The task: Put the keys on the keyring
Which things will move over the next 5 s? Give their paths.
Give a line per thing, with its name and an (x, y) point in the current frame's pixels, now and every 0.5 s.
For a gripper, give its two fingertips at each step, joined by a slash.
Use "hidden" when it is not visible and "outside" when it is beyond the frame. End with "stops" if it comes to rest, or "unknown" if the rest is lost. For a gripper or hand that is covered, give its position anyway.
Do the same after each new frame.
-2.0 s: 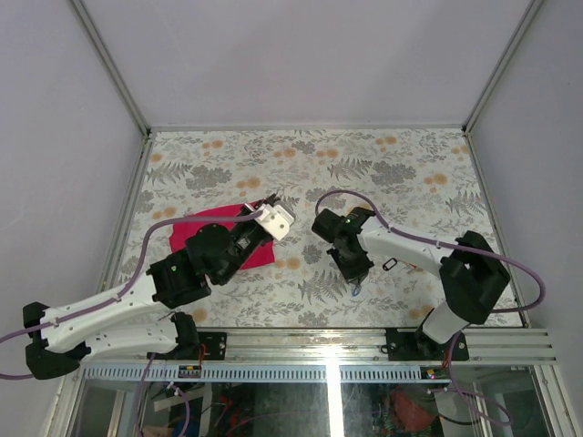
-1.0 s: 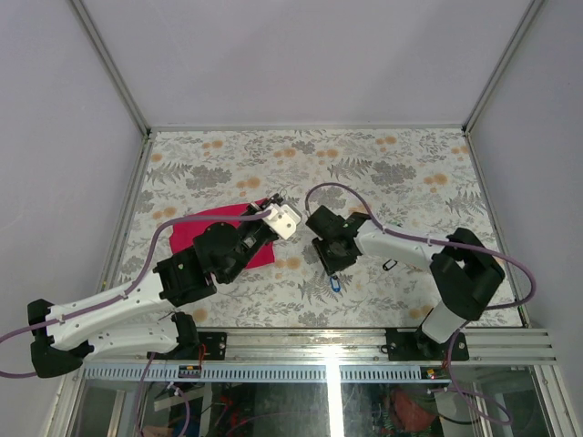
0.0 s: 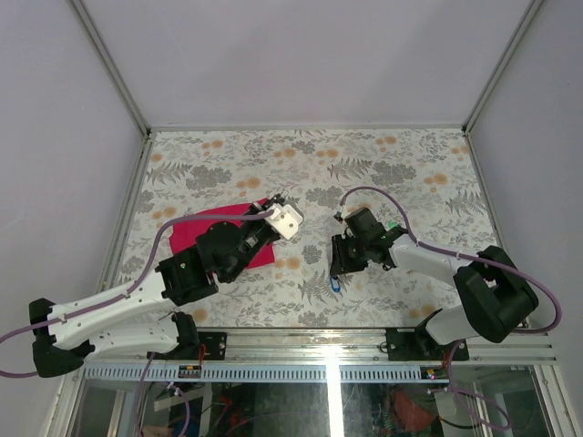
key with blue tag: (334, 282) (334, 282) (334, 278) (334, 272) (333, 242) (339, 234) (348, 231) (339, 226) (329, 222) (314, 228) (305, 224)
large metal keyring: (282, 197) (283, 197) (286, 201) (289, 205) (307, 227) (310, 233) (319, 234) (298, 228) (278, 222) (275, 219) (273, 218)
robot's left gripper: (281, 196)/(283, 198) (282, 196)/(284, 198) (283, 196)/(285, 198) (286, 198)/(288, 200) (309, 226)/(310, 228) (313, 233)/(314, 236) (317, 232)/(318, 234) (301, 224)/(301, 226) (298, 218)/(298, 220) stops
robot's right gripper: (331, 273)/(338, 272) (333, 273)/(337, 273) (333, 274)/(334, 274) (337, 271)/(337, 271) (338, 236)/(338, 236) (343, 227)/(343, 227) (351, 223)/(351, 223) (352, 221)/(352, 221) (331, 212)/(331, 212) (317, 220)/(317, 220) (307, 215)/(307, 215)

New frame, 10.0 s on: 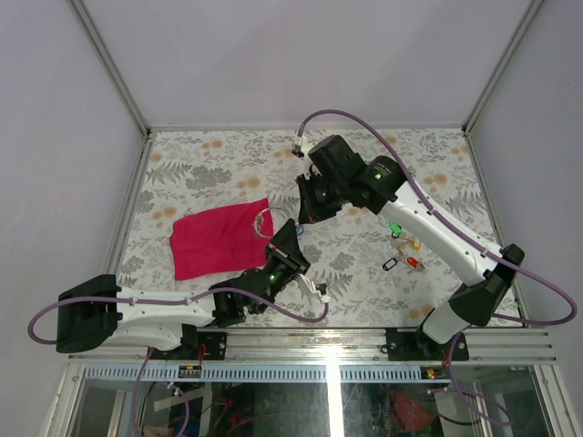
key with blue tag: (300, 229) (301, 230) (302, 230) (299, 229) (286, 221) (283, 226) (281, 222) (288, 235) (290, 241) (290, 244) (284, 249)
large metal keyring: (271, 223) (272, 223) (271, 222) (269, 221) (264, 216) (274, 214) (279, 213) (286, 228) (288, 233) (287, 234) (293, 232)
robot's left gripper: (294, 221)/(293, 222) (294, 221)/(294, 222) (292, 220)/(292, 221) (290, 218)/(290, 219) (282, 211)/(283, 212) (282, 212)/(284, 215) (278, 197)/(279, 200) (289, 217)/(290, 220) (292, 225)/(293, 228) (292, 226)/(293, 230) (287, 224)/(288, 231)
robot's right gripper: (301, 220)/(301, 220) (307, 222)/(307, 222) (304, 223)/(304, 223) (313, 217)/(319, 214) (325, 217)/(334, 210) (326, 215)/(334, 203) (318, 230)/(324, 213) (308, 233)/(314, 213) (300, 240)/(302, 222) (293, 235)/(293, 225) (297, 231)/(297, 231)

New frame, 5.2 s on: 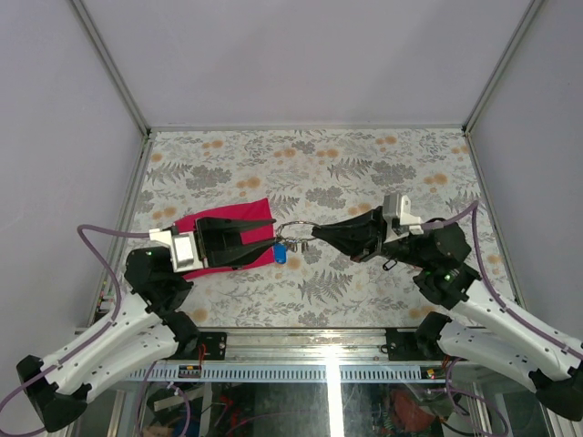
key with blue tag: (280, 252) (286, 254) (293, 257) (298, 258) (296, 257) (294, 256) (295, 253) stops
robot's left gripper: (278, 222)/(281, 237) (267, 213)/(276, 237) (292, 212)/(297, 236) (301, 221)/(303, 234) (306, 233)/(306, 234) (299, 231)/(299, 232) (298, 225)/(299, 227) (299, 225)/(299, 227) (302, 225)/(302, 226) stops
robot's right gripper: (313, 228)/(313, 228) (321, 227)/(321, 227) (318, 231)/(318, 231) (318, 236)/(318, 236) (317, 236)/(317, 236) (325, 252)/(329, 236) (319, 243)/(322, 232) (318, 238)/(320, 232) (317, 239)/(321, 227) (318, 240)/(322, 230) (323, 233)/(324, 230)

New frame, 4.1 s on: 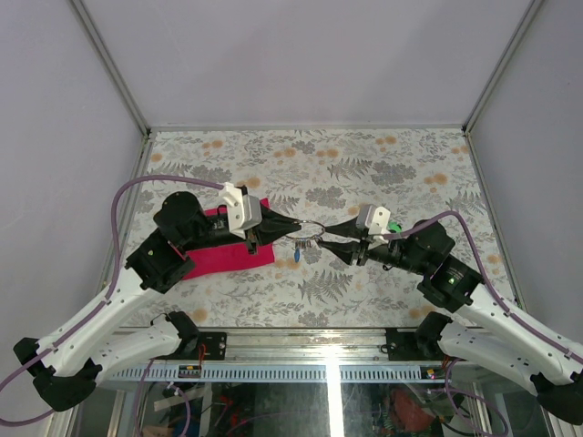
robot's left gripper: (302, 224)/(303, 225) (303, 222)/(303, 223) (303, 221)/(303, 223) (305, 220)/(305, 221) (305, 216)/(305, 217) (304, 215)/(305, 216) (304, 215)/(305, 216) (304, 216)/(305, 217) (305, 216)/(305, 217) (307, 229)/(307, 230) (308, 238)/(308, 239)
robot's right gripper: (318, 241)/(322, 229) (320, 236)/(322, 230) (324, 232)/(326, 228) (320, 228)/(324, 220) (321, 230)/(326, 221) (321, 233)/(325, 223) (319, 237)/(324, 226) (314, 233)/(319, 222) (315, 230)/(319, 221) (316, 246)/(319, 233) (314, 251)/(317, 238)

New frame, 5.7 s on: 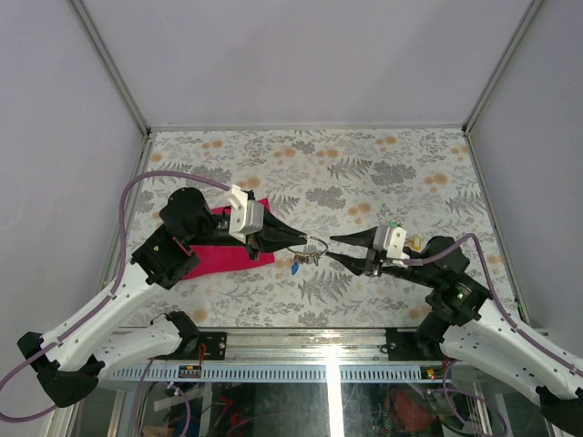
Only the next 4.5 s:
key with blue tag: (295, 266) (296, 264) (296, 261) (297, 262) (298, 262) (300, 256) stops
large metal keyring: (308, 247) (308, 243) (308, 240) (309, 240) (310, 237) (310, 231) stops
robot's left gripper: (309, 239)/(309, 240) (309, 237)/(309, 239) (309, 231)/(309, 232) (310, 230)/(310, 231) (311, 226)/(311, 227) (311, 221)/(312, 222) stops
robot's right gripper: (325, 251)/(329, 237) (329, 257)/(333, 243) (318, 256)/(322, 238) (317, 252)/(322, 235) (313, 249)/(318, 233) (319, 238)/(322, 230) (324, 236)/(325, 233) (325, 242)/(329, 233) stops

